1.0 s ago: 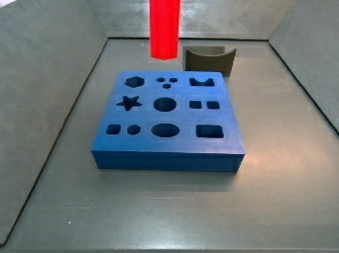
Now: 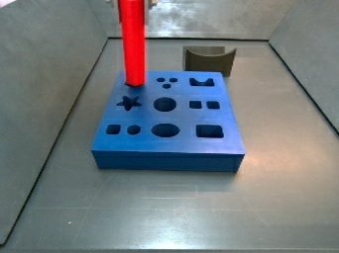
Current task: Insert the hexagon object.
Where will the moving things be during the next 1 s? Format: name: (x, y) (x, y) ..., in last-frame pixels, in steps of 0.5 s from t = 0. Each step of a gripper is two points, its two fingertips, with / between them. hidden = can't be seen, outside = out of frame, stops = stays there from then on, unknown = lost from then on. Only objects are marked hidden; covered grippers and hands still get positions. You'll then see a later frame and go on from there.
red hexagonal peg: (133, 40) (131, 43) (130, 53)
robot gripper: (120, 22)/(147, 24) (118, 27)/(144, 28) (116, 38)/(141, 39)

